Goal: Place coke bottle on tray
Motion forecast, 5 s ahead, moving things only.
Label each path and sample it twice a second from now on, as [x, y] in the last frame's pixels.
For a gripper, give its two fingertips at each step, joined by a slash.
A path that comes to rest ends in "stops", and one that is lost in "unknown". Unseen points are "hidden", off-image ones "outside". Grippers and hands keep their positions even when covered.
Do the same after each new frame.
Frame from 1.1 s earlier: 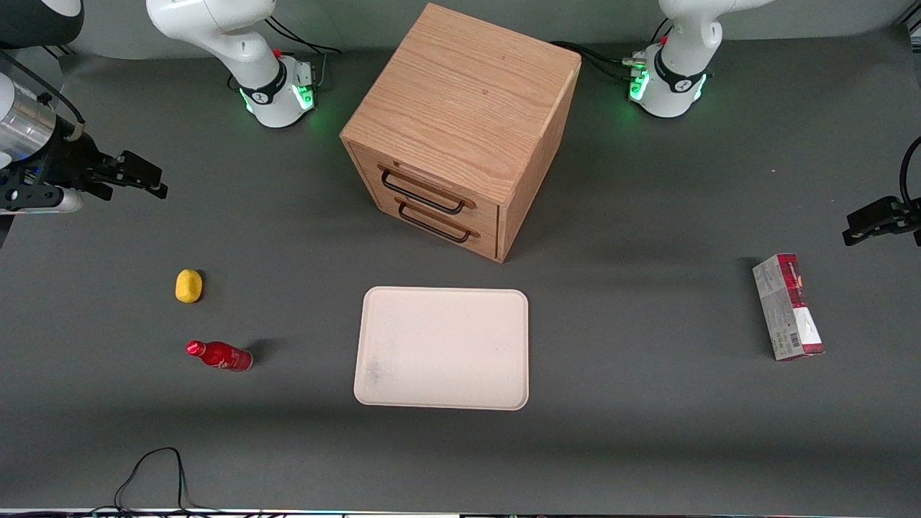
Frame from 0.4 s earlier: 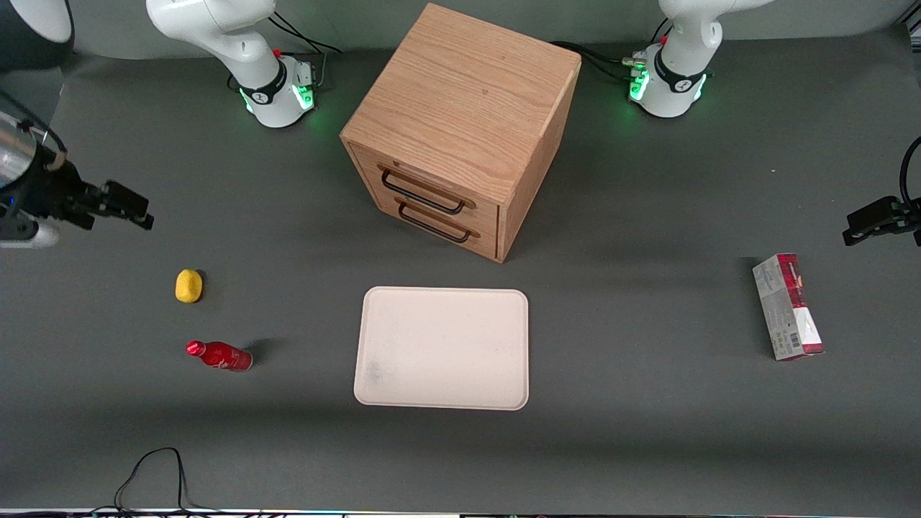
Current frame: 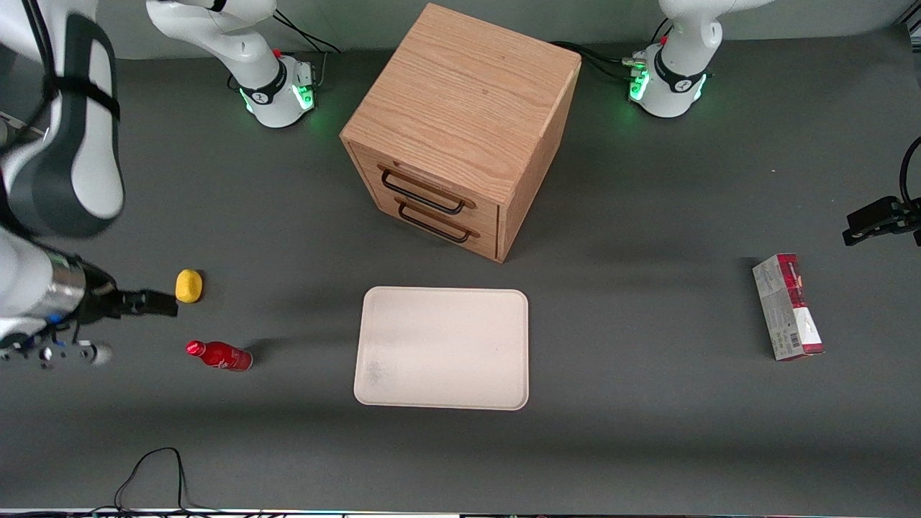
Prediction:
red coke bottle: [222, 355] [222, 355] [221, 353] [218, 315] [214, 277] [232, 260] [299, 293] [366, 325] [385, 356] [389, 364] [389, 367]
gripper: [122, 312]/[174, 311] [159, 357]/[205, 356] [180, 350]/[222, 351] [198, 354]/[215, 354] [190, 320]/[206, 319] [180, 226]/[199, 224] [260, 241]/[281, 238] [345, 315]/[363, 312] [371, 352]/[387, 349] [355, 360]/[386, 355] [313, 336]/[362, 331]

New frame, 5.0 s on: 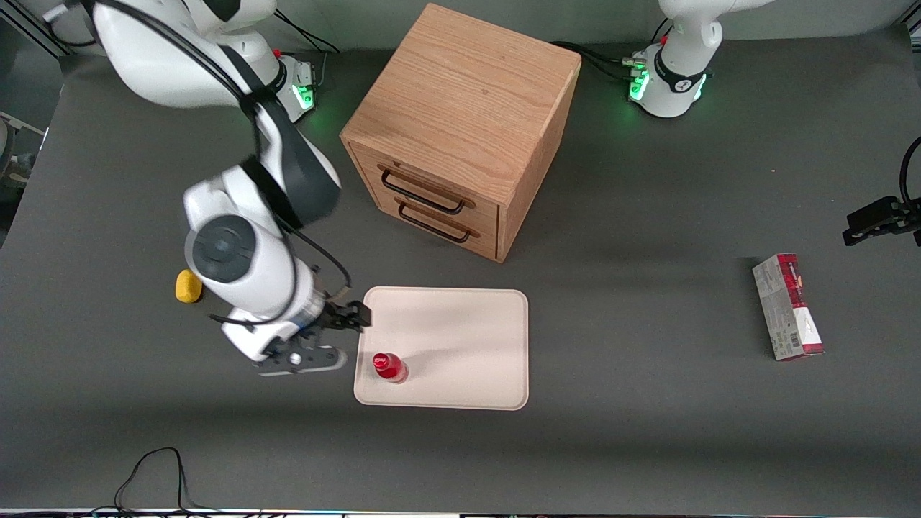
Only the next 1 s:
gripper: [307, 332]/[357, 327] [181, 267]/[236, 267] [132, 220]/[182, 220]

